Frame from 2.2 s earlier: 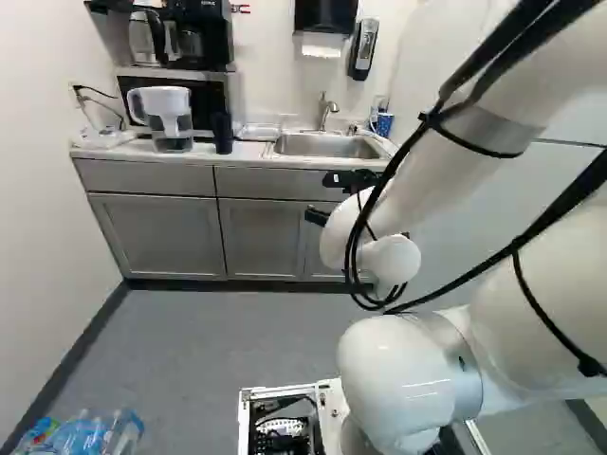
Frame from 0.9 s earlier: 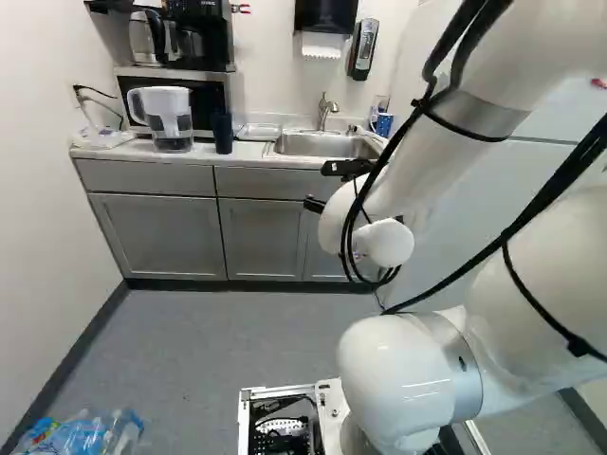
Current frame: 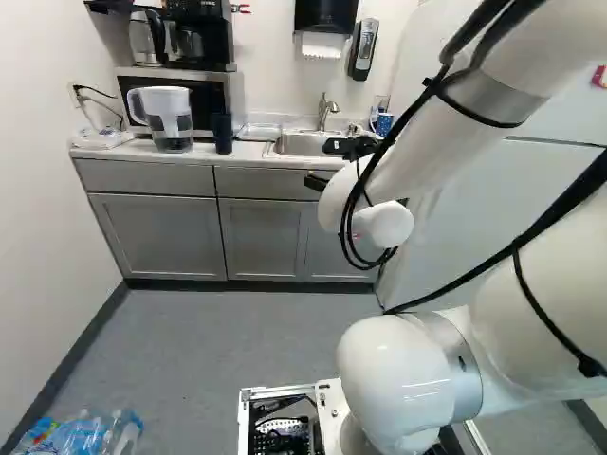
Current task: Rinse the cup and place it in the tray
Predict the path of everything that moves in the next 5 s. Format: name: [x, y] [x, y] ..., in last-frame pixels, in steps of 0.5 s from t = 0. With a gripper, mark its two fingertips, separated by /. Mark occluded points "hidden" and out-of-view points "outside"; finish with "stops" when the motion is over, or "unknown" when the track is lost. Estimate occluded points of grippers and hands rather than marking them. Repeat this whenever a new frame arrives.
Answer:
robot gripper: [311, 176]/[369, 179] [311, 165]/[369, 168] [311, 154]/[369, 156] [311, 145]/[368, 148] [310, 137]/[367, 140] [309, 129]/[366, 132] [309, 120]/[365, 123] [307, 111]/[364, 114] [307, 103]/[364, 105] [306, 95]/[363, 97] [305, 88]/[362, 91]

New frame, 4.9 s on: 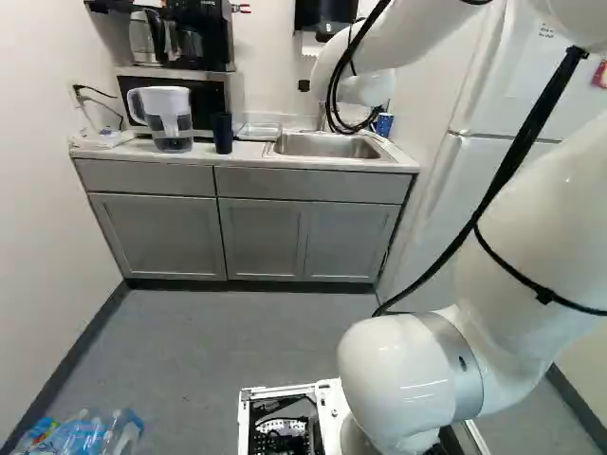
metal faucet lever: [323, 100] [323, 100] [322, 100] [322, 100] [322, 100] [322, 100] [337, 101] [354, 102] [360, 103] stops

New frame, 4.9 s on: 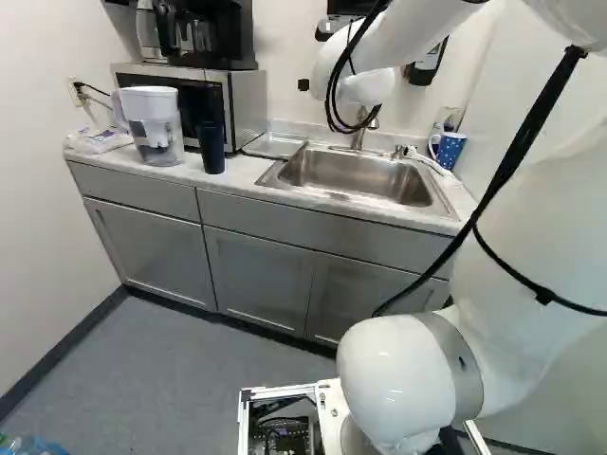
robot gripper: [305, 88]/[362, 91] [305, 88]/[362, 91] [308, 85]/[361, 88] [314, 82]/[363, 85] [320, 82]/[366, 86] [321, 85]/[366, 89] [320, 89]/[363, 92] [318, 93]/[360, 96] [319, 97]/[360, 100] [321, 101]/[362, 105] [323, 105]/[364, 109]

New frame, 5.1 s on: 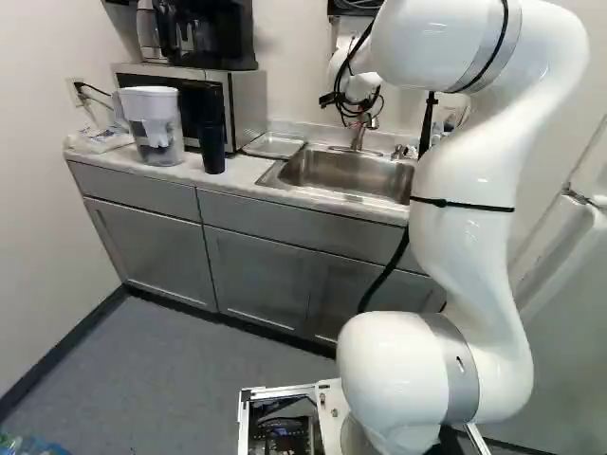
robot gripper: [323, 106]/[364, 110] [324, 105]/[365, 109] [324, 103]/[365, 107] [325, 102]/[366, 106] [327, 99]/[367, 103] [328, 97]/[369, 100] [327, 96]/[368, 100] [326, 93]/[368, 96] [323, 92]/[366, 95] [320, 91]/[363, 95] [316, 93]/[360, 97]

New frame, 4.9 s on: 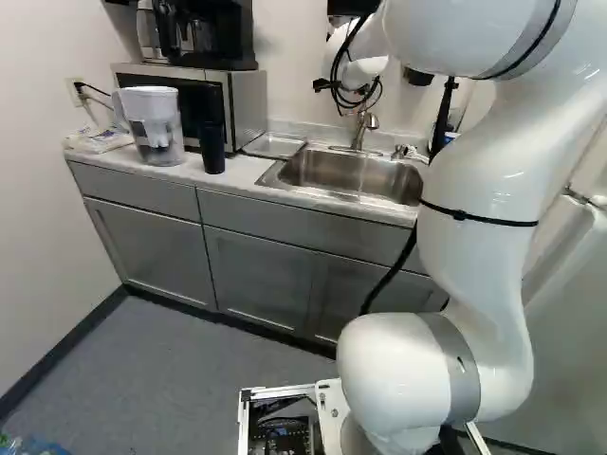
robot gripper: [317, 91]/[360, 95] [313, 100]/[358, 104] [314, 114]/[360, 118] [320, 129]/[367, 133] [328, 143]/[374, 146] [334, 149]/[379, 153] [333, 149]/[378, 152] [326, 142]/[371, 145] [313, 131]/[359, 134] [298, 117]/[344, 119] [283, 109]/[329, 112]

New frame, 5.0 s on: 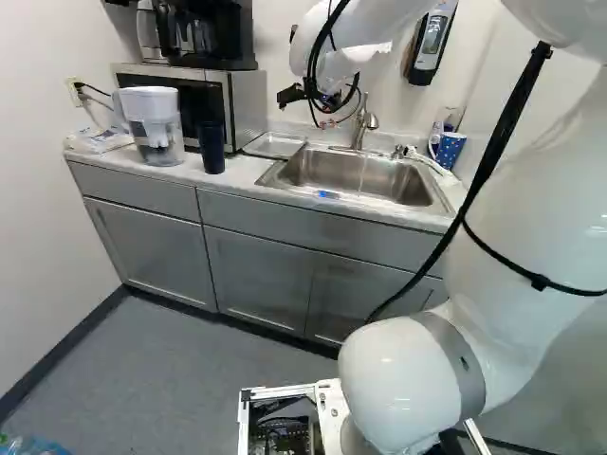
robot gripper: [283, 109]/[329, 112] [267, 107]/[313, 109] [251, 105]/[297, 107] [234, 104]/[281, 106] [217, 104]/[264, 106] [201, 104]/[247, 106] [186, 101]/[231, 103] [185, 104]/[230, 106] [184, 113]/[230, 115] [184, 122]/[230, 124] [183, 129]/[230, 131]

